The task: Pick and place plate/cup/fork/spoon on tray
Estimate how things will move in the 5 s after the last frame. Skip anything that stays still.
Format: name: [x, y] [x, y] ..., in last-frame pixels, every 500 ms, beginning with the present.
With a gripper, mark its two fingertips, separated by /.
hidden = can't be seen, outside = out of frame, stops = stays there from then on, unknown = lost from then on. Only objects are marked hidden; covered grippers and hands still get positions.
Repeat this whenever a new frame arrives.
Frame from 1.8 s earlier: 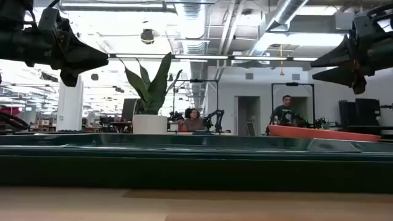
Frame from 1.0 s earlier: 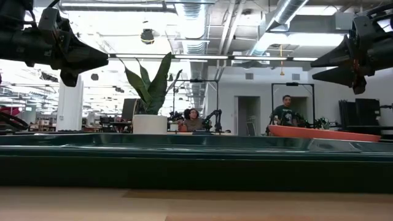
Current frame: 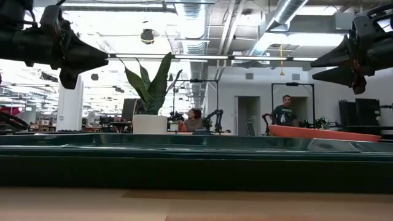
robot's left gripper: [107, 62]/[107, 57] outside [54, 75]/[60, 74] [37, 97]/[51, 101] [12, 137]/[30, 141] [22, 150]/[24, 150] [51, 117]/[53, 117] [128, 20]/[129, 18] outside outside outside
robot's right gripper: [309, 66]/[311, 78] [309, 66]/[311, 78] [308, 68]/[311, 77] [308, 68]/[311, 77] [308, 68]/[311, 77] [308, 68]/[311, 77] [308, 66]/[311, 76] [307, 45]/[308, 64] [278, 4]/[279, 24] outside outside

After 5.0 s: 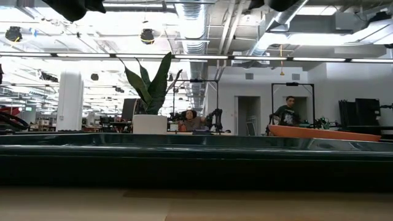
fork with pink handle: hidden hidden hidden hidden hidden [200, 5] [198, 9] [192, 5] [190, 2] [188, 10] [160, 39]
robot's left gripper: outside outside outside outside [197, 16]/[197, 3] [197, 15]/[197, 13] [197, 21]/[197, 14] [198, 14]/[198, 7] [197, 18]/[198, 11] [197, 19]/[197, 19] [181, 47]/[181, 47]
robot's right gripper: outside outside outside outside [191, 3]/[191, 3] [189, 10]/[189, 10] [187, 12]/[187, 12] [185, 8]/[185, 8] [185, 0]/[185, 1] [185, 3]/[186, 10] outside/[223, 0]

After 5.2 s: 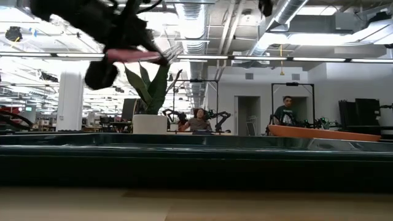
fork with pink handle: [142, 55] [107, 116] [107, 134] [111, 140] [132, 142] [154, 144] [154, 144] [154, 144] [149, 144] [121, 127] [112, 94]
robot's left gripper: [166, 62]/[166, 62] [137, 120]/[137, 120] [131, 136]/[134, 132] [130, 141]/[144, 126] [120, 144]/[136, 132] [114, 83]/[128, 74] [89, 80]/[101, 73] [88, 79]/[100, 73] [94, 79]/[105, 73] [95, 78]/[105, 73] [89, 77]/[99, 72]
robot's right gripper: outside outside outside outside outside [231, 44]/[225, 57] [198, 89]/[181, 90] [169, 143]/[152, 133] [170, 148]/[165, 143] [186, 116]/[186, 116] [169, 110]/[169, 110]

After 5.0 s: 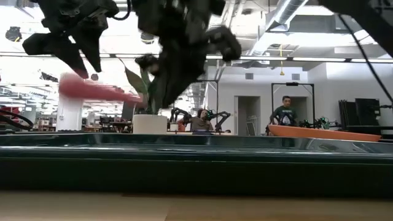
fork with pink handle: [112, 94] [101, 144] [99, 144] [99, 144] [99, 144] [99, 144] [99, 144] [99, 144] [99, 144] [105, 144] [105, 144]
robot's left gripper: [89, 77]/[99, 72] [78, 81]/[88, 77] [78, 80]/[88, 77] [66, 80]/[75, 78] [49, 97]/[50, 96] [35, 112]/[35, 112] [37, 124]/[37, 124] [38, 127]/[38, 127] [44, 135]/[44, 135] [39, 141]/[39, 141] [40, 141]/[40, 141]
robot's right gripper: [169, 110]/[169, 110] [162, 146]/[161, 146] [140, 132]/[128, 129] [144, 110]/[137, 113] [144, 72]/[144, 72] [138, 109]/[138, 109] [136, 127]/[136, 127] [135, 114]/[135, 114] [138, 121]/[137, 122] [139, 126]/[139, 126] [138, 135]/[138, 135]

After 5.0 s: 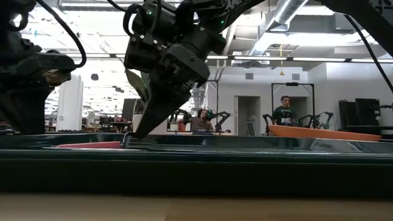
robot's left gripper: [40, 141]/[40, 141] [40, 141]/[40, 141] [45, 140]/[45, 140] [66, 98]/[66, 98] [93, 116]/[93, 116] [82, 151]/[82, 151] [85, 151]/[85, 151] [88, 151]/[88, 151] [98, 135]/[98, 135] [123, 66]/[126, 60] [109, 107]/[122, 92]
robot's right gripper: [138, 135]/[138, 135] [129, 129]/[129, 129] [128, 119]/[128, 119] [146, 115]/[146, 115] [151, 123]/[150, 123] [138, 126]/[138, 126] [121, 127]/[122, 127] [120, 133]/[120, 133] [149, 119]/[149, 121] [245, 58]/[240, 66] outside/[291, 7]

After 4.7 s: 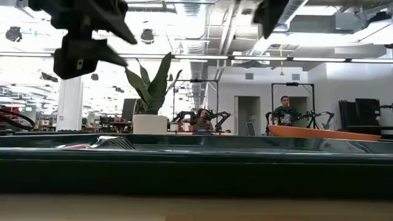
fork with pink handle: [98, 145] [98, 145] [98, 145] [98, 145] [103, 107] [107, 70] hidden hidden hidden hidden [182, 25]
robot's left gripper: [127, 63]/[134, 44] [105, 117]/[120, 105] [110, 131]/[125, 128] [97, 154]/[113, 154] [117, 133]/[118, 133] [207, 5]/[208, 4] outside outside outside outside [147, 12]/outside
robot's right gripper: [272, 32]/[267, 42] outside outside outside outside outside outside outside outside outside [206, 6]/[206, 7]

